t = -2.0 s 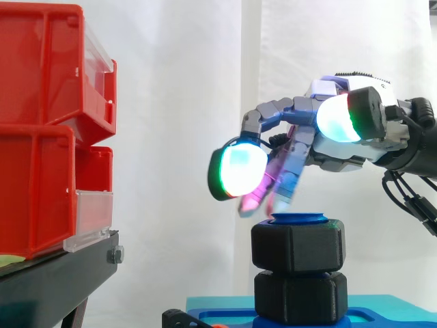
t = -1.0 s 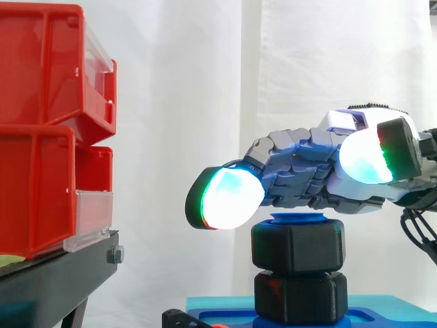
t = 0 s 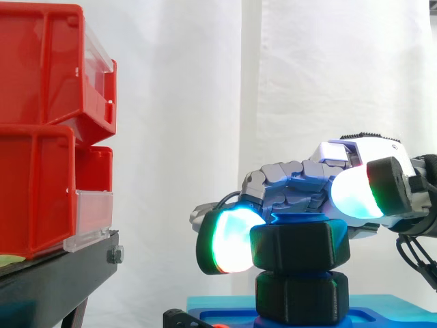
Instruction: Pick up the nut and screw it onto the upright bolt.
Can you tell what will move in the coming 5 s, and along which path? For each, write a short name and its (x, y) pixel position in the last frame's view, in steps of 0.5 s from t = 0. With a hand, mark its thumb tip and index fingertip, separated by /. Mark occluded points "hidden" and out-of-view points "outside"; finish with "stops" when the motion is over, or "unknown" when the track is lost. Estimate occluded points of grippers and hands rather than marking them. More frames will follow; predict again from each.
five-fingered robot hand: (338, 195)/(236, 262) (335, 194)/(251, 270) (333, 189)/(271, 268) (330, 159)/(281, 224) (323, 130)/(211, 187) (328, 153)/(215, 211) (334, 168)/(224, 228) (339, 183)/(234, 246) (333, 168)/(229, 230) (328, 153)/(225, 215) (322, 137)/(220, 199)

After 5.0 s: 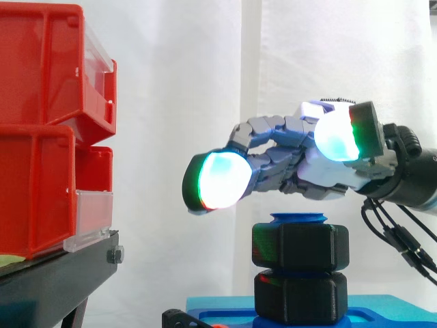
five-fingered robot hand: (322, 137)/(220, 199) (329, 149)/(223, 218) (329, 154)/(237, 228) (327, 155)/(268, 226) (325, 160)/(284, 231) (322, 156)/(290, 225) (312, 91)/(253, 163) (325, 115)/(211, 180) (333, 109)/(210, 187) (330, 137)/(207, 215) (323, 151)/(203, 228)

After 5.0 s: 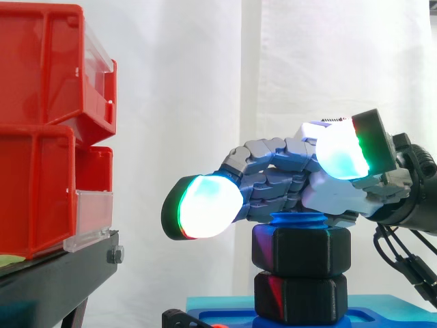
black hex nut: (301, 251) (305, 250) (309, 249) (312, 249) (304, 251) stops
five-fingered robot hand: (323, 151)/(203, 228) (324, 156)/(220, 238) (325, 161)/(236, 249) (324, 163)/(245, 248) (318, 159)/(263, 234) (314, 134)/(282, 204) (313, 77)/(201, 126) (323, 98)/(202, 157) (326, 124)/(202, 187) (324, 160)/(204, 222) (329, 190)/(223, 257)

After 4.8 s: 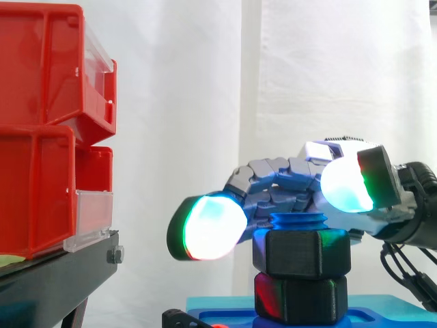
black hex nut: (302, 254) (308, 252) (311, 250) (302, 253) (298, 254) (298, 254) (298, 254) (298, 254) (298, 254) (303, 253) (306, 252)
five-fingered robot hand: (327, 187)/(210, 249) (332, 194)/(242, 267) (324, 171)/(255, 249) (321, 154)/(270, 230) (317, 137)/(253, 211) (312, 119)/(216, 193) (307, 101)/(178, 174) (311, 133)/(186, 217) (312, 148)/(195, 241) (314, 157)/(219, 262) (314, 161)/(234, 269)

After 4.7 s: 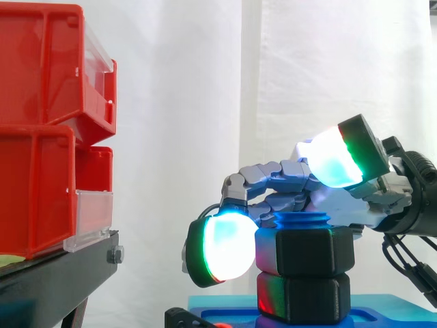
five-fingered robot hand: (314, 160)/(229, 270) (313, 162)/(238, 268) (312, 164)/(246, 266) (311, 165)/(254, 264) (310, 164)/(257, 266) (310, 160)/(270, 252) (308, 148)/(231, 232) (308, 139)/(196, 224) (311, 144)/(199, 233) (312, 151)/(214, 243) (312, 154)/(232, 250)

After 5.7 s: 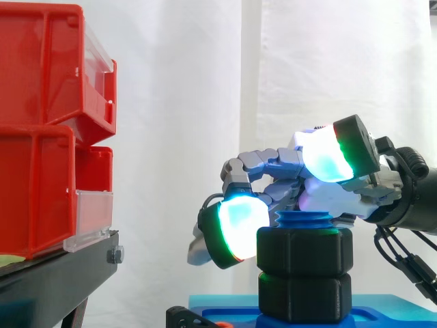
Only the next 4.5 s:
five-fingered robot hand: (309, 156)/(247, 249) (309, 156)/(247, 253) (310, 154)/(249, 251) (309, 148)/(216, 242) (315, 156)/(194, 238) (319, 165)/(201, 250) (321, 178)/(215, 265) (324, 191)/(230, 281) (324, 193)/(237, 282) (322, 195)/(247, 282)

